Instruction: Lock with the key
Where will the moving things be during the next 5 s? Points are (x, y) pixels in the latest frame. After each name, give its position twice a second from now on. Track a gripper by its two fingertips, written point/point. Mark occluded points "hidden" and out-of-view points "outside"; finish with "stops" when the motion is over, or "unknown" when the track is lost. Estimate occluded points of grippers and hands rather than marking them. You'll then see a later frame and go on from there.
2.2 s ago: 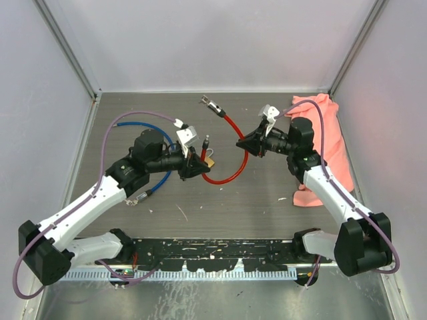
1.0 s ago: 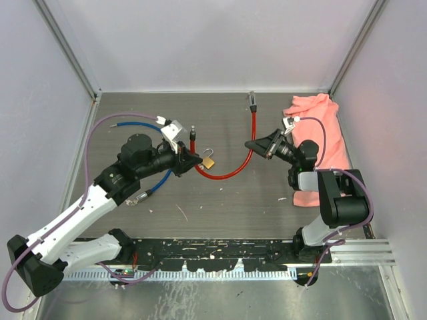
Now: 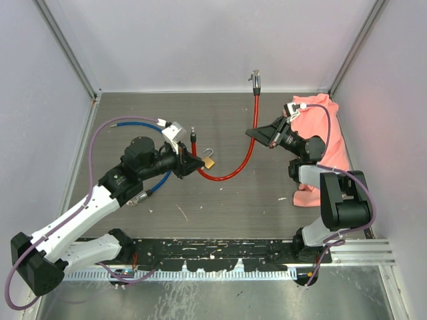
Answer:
red cable lock: (232, 137) (232, 138) (232, 138) (233, 134) (251, 112) (283, 84) (278, 85) (273, 84) (274, 85) (277, 85) (272, 86)
robot's left gripper: (202, 160)/(204, 162) (202, 161)/(204, 162) (203, 161)/(204, 163) (197, 158)/(205, 163) (176, 152)/(193, 157) (184, 130)/(201, 143) (250, 125)/(259, 143) (266, 128)/(271, 143) (252, 127)/(256, 146) (237, 130)/(240, 156) (243, 128)/(245, 147)
robot's right gripper: (246, 131)/(246, 131) (246, 132)/(246, 132) (246, 130)/(245, 130) (248, 127)/(247, 127) (264, 88)/(265, 87) (277, 65)/(278, 64) (275, 68)/(277, 67) (276, 66)/(277, 65) (274, 70)/(275, 68) (274, 60)/(274, 59) (268, 54)/(268, 54)

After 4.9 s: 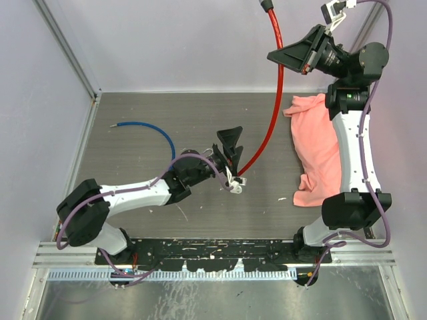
red cable lock: (272, 85) (272, 89) (269, 91) (266, 93) (264, 104) (263, 115) (256, 111) (248, 104) (245, 113) (243, 119) (244, 121)
robot's left gripper: (242, 128)/(243, 148) (262, 147)/(262, 164) (267, 148)/(260, 156) (273, 154)/(263, 158) (275, 160)/(269, 163) (271, 168)/(271, 170) (253, 141)/(253, 143) (253, 140)/(252, 141) (245, 151)/(244, 152) (239, 159)/(238, 159) (239, 159)/(238, 160)
robot's right gripper: (268, 54)/(268, 55) (266, 53)/(266, 54) (259, 60)/(259, 62) (256, 64)/(256, 66) (254, 71)/(254, 73) (255, 81)/(256, 81) (257, 97)/(258, 95) (257, 102)/(258, 99) (258, 101)/(259, 98) (258, 107)/(260, 104) (260, 107)/(262, 103)

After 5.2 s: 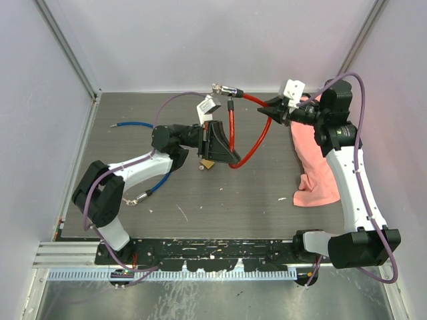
red cable lock: (244, 122) (244, 120) (244, 120) (245, 120) (245, 120) (245, 123) (245, 128) (244, 131) (242, 133) stops
robot's left gripper: (240, 161)/(238, 162) (239, 163)/(237, 164) (239, 165)/(238, 165) (239, 165)/(237, 166) (239, 164)/(237, 165) (237, 161)/(235, 162) (239, 165)/(238, 166) (233, 171)/(232, 171) (228, 176)/(227, 177) (230, 182)/(228, 182) (232, 179)/(231, 180)
robot's right gripper: (260, 107)/(262, 103) (260, 105)/(262, 101) (260, 105)/(262, 101) (261, 104)/(262, 101) (261, 104)/(263, 100) (264, 106)/(266, 102) (267, 114)/(269, 110) (265, 117)/(266, 113) (261, 119)/(263, 114) (259, 118)/(260, 113) (259, 112)/(261, 107)

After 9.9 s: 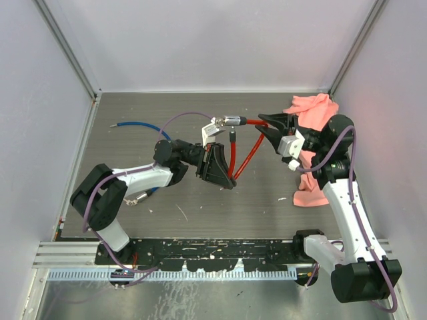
red cable lock: (242, 143) (243, 143) (243, 143) (244, 143) (244, 142) (244, 143) (242, 150) (244, 153) (246, 157) (246, 161) (245, 160)
robot's left gripper: (235, 186)/(233, 187) (235, 187)/(233, 188) (235, 187)/(234, 188) (236, 187)/(234, 188) (236, 187)/(235, 188) (235, 191)/(233, 191) (234, 192)/(233, 192) (235, 196)/(233, 197) (235, 204)/(233, 205) (238, 199)/(238, 201) (232, 190)/(233, 193)
robot's right gripper: (257, 123)/(260, 114) (257, 124)/(260, 115) (257, 126)/(259, 118) (257, 128)/(259, 120) (257, 126)/(259, 118) (258, 115)/(261, 106) (257, 113)/(258, 112) (258, 117)/(259, 115) (262, 125)/(263, 124) (263, 140)/(265, 138) (262, 136)/(263, 135)

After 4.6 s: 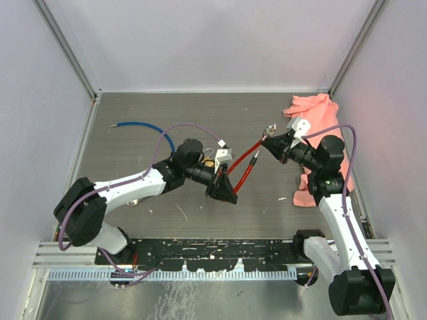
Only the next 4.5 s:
red cable lock: (246, 162) (244, 160) (241, 162) (241, 157) (237, 156) (227, 168) (223, 173) (222, 173) (222, 177) (221, 180)
robot's left gripper: (237, 198)/(236, 200) (231, 189)/(232, 193) (220, 181)/(228, 195) (207, 172)/(219, 186) (193, 163)/(208, 175) (194, 152)/(207, 167) (195, 149)/(208, 165) (221, 147)/(232, 163) (246, 138)/(250, 151) (255, 146)/(255, 147)
robot's right gripper: (263, 140)/(264, 139) (262, 136)/(263, 134) (262, 134)/(263, 132) (263, 134)/(264, 132) (262, 134)/(263, 133) (259, 136)/(260, 135) (259, 137)/(259, 136) (256, 139)/(257, 137) stops

